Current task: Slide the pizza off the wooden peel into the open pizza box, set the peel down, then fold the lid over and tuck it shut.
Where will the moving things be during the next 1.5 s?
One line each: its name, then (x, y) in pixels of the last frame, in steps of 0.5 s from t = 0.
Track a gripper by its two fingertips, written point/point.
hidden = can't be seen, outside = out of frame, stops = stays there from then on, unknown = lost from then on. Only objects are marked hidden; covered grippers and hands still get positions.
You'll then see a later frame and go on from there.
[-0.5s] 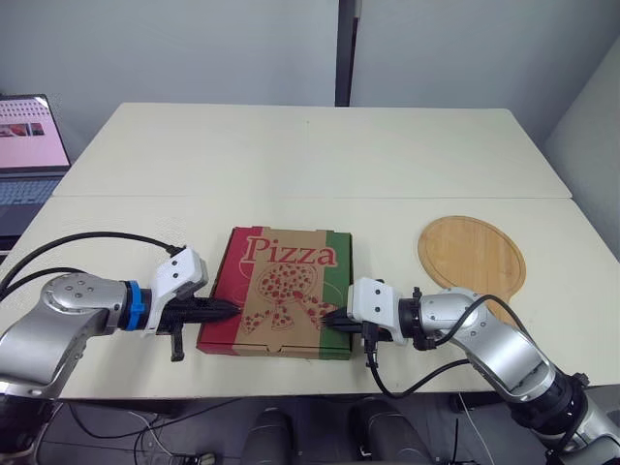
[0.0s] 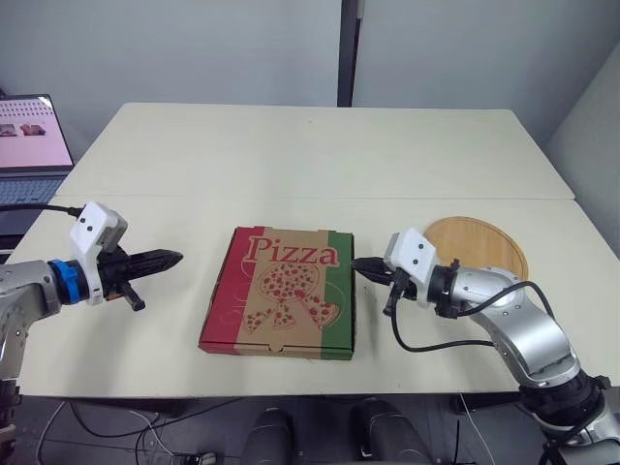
cardboard pizza box: (285, 293) (287, 292) (318, 281) (323, 281)
left gripper: (183, 255)/(182, 258) (222, 286)/(221, 291) (255, 274)/(254, 279) (261, 277)/(260, 282)
right gripper: (351, 264)/(352, 262) (355, 294)/(356, 290) (383, 285)/(384, 281) (387, 282)/(388, 278)

